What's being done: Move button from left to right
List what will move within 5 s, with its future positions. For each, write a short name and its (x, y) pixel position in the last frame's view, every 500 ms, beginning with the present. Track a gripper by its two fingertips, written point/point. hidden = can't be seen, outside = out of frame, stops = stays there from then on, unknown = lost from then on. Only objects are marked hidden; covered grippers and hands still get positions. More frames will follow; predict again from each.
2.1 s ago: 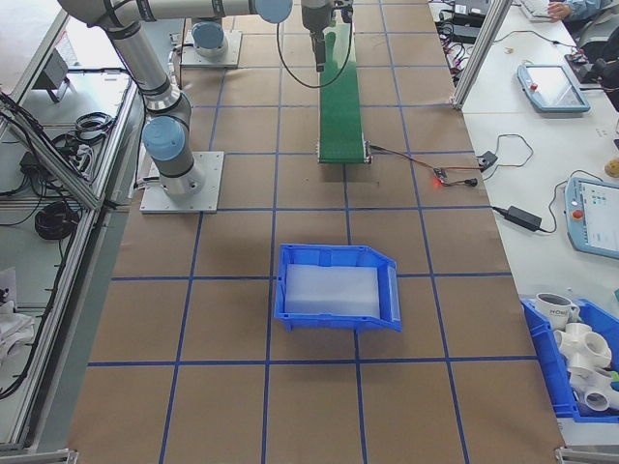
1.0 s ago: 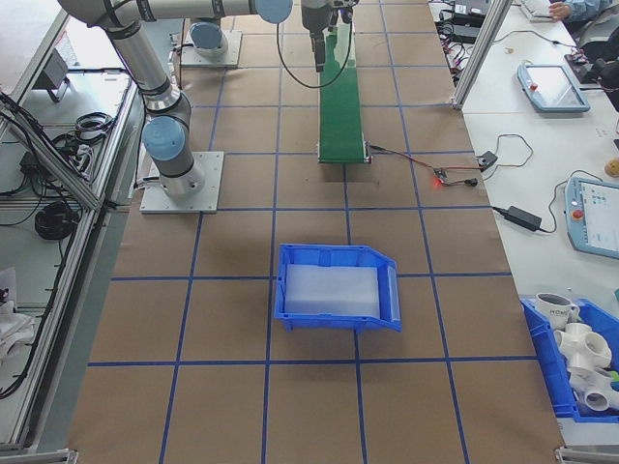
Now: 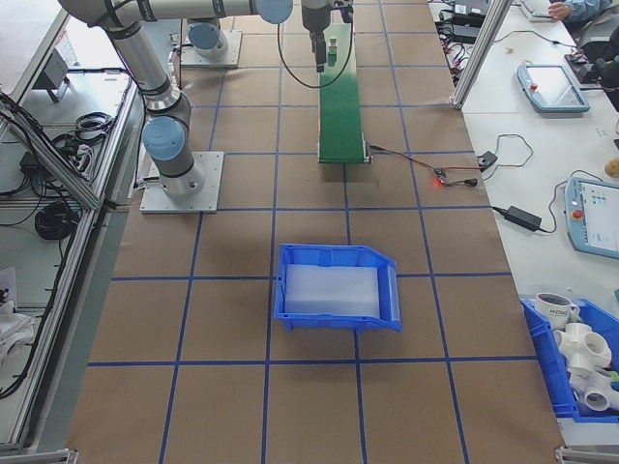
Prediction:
green push button: (333, 46) hidden hidden hidden hidden (334, 106) (335, 120) (336, 142) (338, 173) (340, 204) (341, 235)
left gripper: (320, 72)/(320, 68) (326, 85)/(326, 80) (331, 98)/(331, 92) (334, 101)/(334, 96) (336, 105)/(336, 99) (338, 110)/(338, 104) (337, 124)/(337, 118) (336, 145)/(338, 140) (336, 176)/(342, 175) (336, 207)/(346, 209) (335, 236)/(348, 238)

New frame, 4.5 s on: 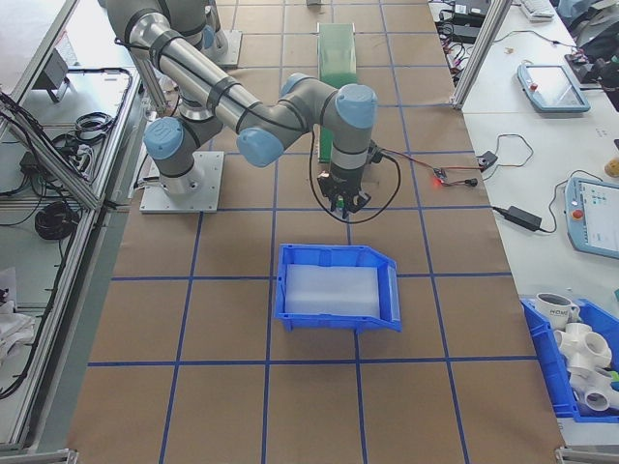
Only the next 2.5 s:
green push button: (340, 204) (341, 235) (341, 267) (341, 288) stops
left gripper: (336, 208)/(346, 210) (335, 236)/(348, 238) (333, 264)/(349, 266) (334, 262)/(349, 263) (336, 196)/(347, 193) (339, 130)/(346, 123)

